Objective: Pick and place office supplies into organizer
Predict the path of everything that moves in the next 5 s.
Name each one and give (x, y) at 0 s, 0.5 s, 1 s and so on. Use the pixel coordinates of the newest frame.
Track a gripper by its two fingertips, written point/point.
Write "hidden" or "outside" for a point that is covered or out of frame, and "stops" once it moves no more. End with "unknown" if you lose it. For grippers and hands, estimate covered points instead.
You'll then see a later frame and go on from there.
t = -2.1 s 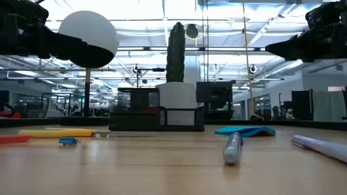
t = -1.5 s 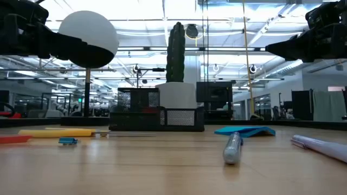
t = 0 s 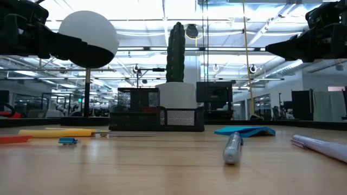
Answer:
robot's left gripper: (87, 45)/(81, 42) (87, 44)/(81, 42) (87, 45)/(81, 42) (87, 45)/(81, 42) (87, 45)/(81, 42) (87, 45)/(81, 42) (87, 44)/(81, 42) (87, 45)/(81, 42) (87, 38)/(82, 34) (86, 31)/(81, 25) (85, 23)/(78, 14)
robot's right gripper: (270, 53)/(268, 54) (270, 53)/(268, 54) (270, 53)/(268, 54) (270, 53)/(268, 54) (270, 53)/(268, 54) (270, 53)/(268, 54) (270, 53)/(268, 54) (270, 53)/(268, 54) (270, 47)/(267, 48) (269, 42)/(267, 45) (271, 23)/(268, 27)

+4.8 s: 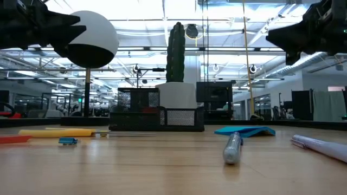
robot's left gripper: (85, 27)/(79, 18) (77, 2)/outside outside outside outside outside stops
robot's right gripper: (269, 36)/(267, 40) (273, 12)/(270, 17) outside outside outside outside outside outside outside (253, 8)/(245, 8) (318, 15)/(303, 18)

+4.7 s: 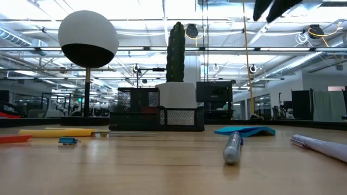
robot's right gripper: (270, 16)/(259, 16) (345, 20)/(326, 24) outside outside outside outside outside outside outside (335, 77)/(329, 78) (193, 31)/(191, 31)

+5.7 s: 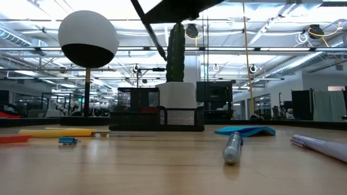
black pen: (148, 27) (150, 12) (154, 2) (155, 2) (153, 3) (151, 3) (150, 3) (150, 3) (150, 3) (151, 3) (147, 3)
robot's right gripper: (146, 18)/(146, 19) outside outside outside outside outside outside outside outside outside outside

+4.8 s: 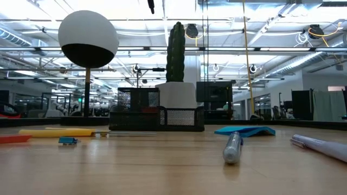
black pen: (151, 3) (141, 3) (132, 3) (126, 3) (125, 3) (125, 2) (122, 2) (125, 1) (127, 1) hidden hidden
robot's right gripper: outside outside outside outside outside outside outside outside/(142, 8) outside/(139, 3) outside/(130, 9) outside/(126, 4)

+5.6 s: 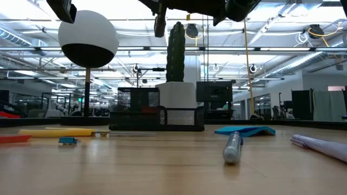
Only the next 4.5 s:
black pen: hidden hidden hidden hidden hidden (123, 17) (142, 51) (148, 61) (155, 73) (160, 82)
robot's right gripper: outside outside outside outside outside outside/(135, 1) (146, 36)/(147, 36) (152, 47)/(152, 47) (157, 57)/(157, 57) (162, 69)/(163, 69)

